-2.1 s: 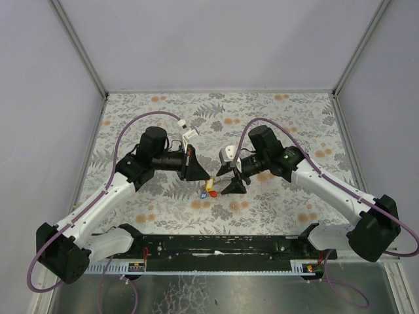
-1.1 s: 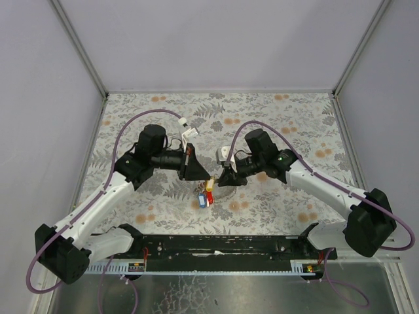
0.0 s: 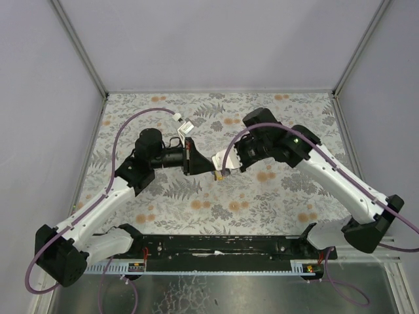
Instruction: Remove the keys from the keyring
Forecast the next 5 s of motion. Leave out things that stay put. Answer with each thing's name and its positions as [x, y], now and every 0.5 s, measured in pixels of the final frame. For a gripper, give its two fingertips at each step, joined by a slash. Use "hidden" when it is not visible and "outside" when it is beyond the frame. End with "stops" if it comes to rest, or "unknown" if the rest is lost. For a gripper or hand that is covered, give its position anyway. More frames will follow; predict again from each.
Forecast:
large metal keyring with colour-tagged keys: [227, 173] [229, 165] [231, 159] [234, 155] [235, 154] [233, 155] [231, 158] [232, 162] stops
robot's left gripper: [216, 167]/[217, 168] [215, 175]/[215, 176] [213, 182]/[214, 187] [227, 186]/[227, 194] [220, 172]/[221, 184] [232, 178]/[232, 185] [233, 170]/[235, 176] [219, 172]/[223, 183] [221, 170]/[227, 177] [221, 162]/[227, 166] [218, 160]/[226, 164]
robot's right gripper: [233, 154]/[232, 153] [236, 159]/[235, 158] [234, 158]/[234, 157] [236, 155]/[236, 153] [241, 152]/[241, 150] [240, 150]/[240, 148] [241, 153]/[241, 151] [241, 157]/[241, 155] [238, 159]/[239, 157] [237, 159]/[238, 157] [235, 158]/[236, 156]

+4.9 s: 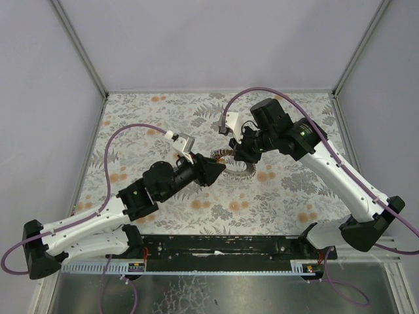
large metal keyring with colour-tagged keys: [234, 164] [234, 163] [234, 163] [233, 162] [233, 162] [233, 162] [233, 162] [233, 161] [232, 162] [231, 166] [234, 172]
robot's left gripper: [218, 161]/[226, 165] [216, 157]/[225, 161] [220, 156]/[226, 158] [222, 150]/[227, 152] [220, 153]/[225, 155] [219, 149]/[223, 150] [219, 149]/[223, 150] [218, 149]/[222, 150] [218, 148]/[218, 148] [216, 150]/[216, 150] [219, 164]/[220, 164]
robot's right gripper: [235, 158]/[236, 156] [235, 157]/[236, 155] [235, 156]/[236, 155] [235, 156]/[235, 155] [234, 155]/[235, 154] [234, 155]/[235, 154] [234, 155]/[235, 154] [234, 155]/[235, 154] [233, 155]/[233, 153] [232, 160]/[233, 158] [236, 167]/[236, 165]

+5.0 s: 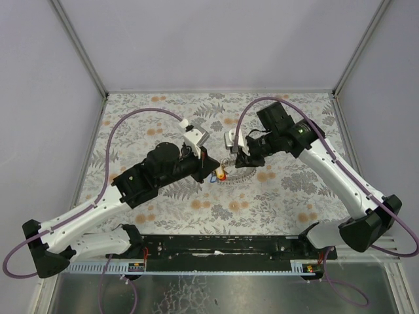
large metal keyring with colour-tagged keys: [233, 171] [234, 181] [228, 188] [218, 190] [219, 194] [219, 198] [219, 201] [219, 201] [218, 202] [221, 203] [224, 203]
robot's left gripper: [219, 163]/[219, 163] [224, 178]/[224, 179] [223, 180]/[223, 180] [220, 179]/[220, 179] [220, 185]/[221, 185] [222, 189]/[222, 190] [222, 189]/[223, 189] [222, 190]/[222, 190] stops
robot's right gripper: [236, 166]/[236, 164] [237, 179]/[237, 177] [235, 182]/[234, 178] [233, 183]/[232, 173] [233, 192]/[232, 181] [229, 194]/[228, 185] [226, 196]/[225, 189] [226, 196]/[226, 189] [225, 195]/[224, 189] [224, 193]/[223, 188] [224, 193]/[224, 192]

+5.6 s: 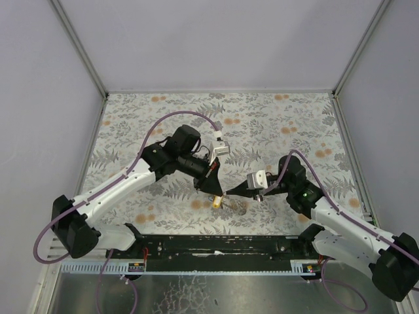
large metal keyring with colour-tagged keys: [228, 204] [223, 205] [220, 206] [216, 208] [218, 207] [220, 205] [225, 208] [226, 208] [227, 207] [225, 206] [217, 205]

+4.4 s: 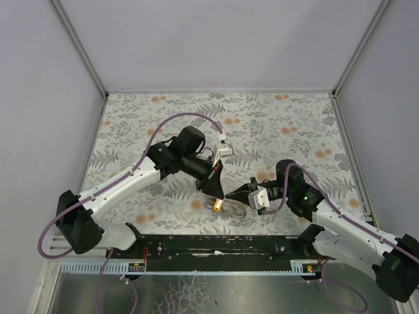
large metal keyring with colour-tagged keys: [227, 207] [218, 205] [212, 205] [220, 208] [220, 209] [219, 208] [219, 204] [222, 199] [225, 196] [226, 194] [229, 193]
robot's right gripper: [225, 196]/[225, 196] [226, 199]/[226, 199] [225, 200]/[224, 191] [225, 199]/[224, 188] [223, 200]/[222, 191] [221, 203]/[219, 194] [218, 199]/[218, 198] [221, 198]/[221, 198] [224, 198]/[224, 198] [227, 196]/[227, 196] [230, 197]/[230, 197]

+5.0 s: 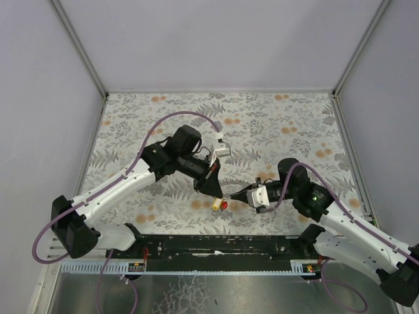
large metal keyring with colour-tagged keys: [229, 193] [227, 197] [222, 220] [221, 188] [223, 170] [226, 166] [223, 165] [220, 167] [221, 167] [221, 168] [223, 171]
robot's left gripper: [223, 196]/[223, 196] [224, 197]/[224, 197] [225, 202]/[225, 202] [226, 176]/[226, 176] [226, 151]/[227, 151] [228, 148]/[228, 147] [229, 149]/[230, 148] [230, 150]/[230, 149] [230, 150]/[231, 149] [230, 150]/[230, 149] [227, 153]/[231, 147]
robot's right gripper: [230, 196]/[230, 196] [229, 196]/[229, 196] [234, 197]/[233, 189] [239, 196]/[240, 174] [232, 181]/[237, 158] [231, 162]/[237, 143] [230, 157]/[232, 146] [230, 157]/[230, 149] [232, 157]/[233, 149] [233, 152]/[233, 152] [233, 155]/[233, 155]

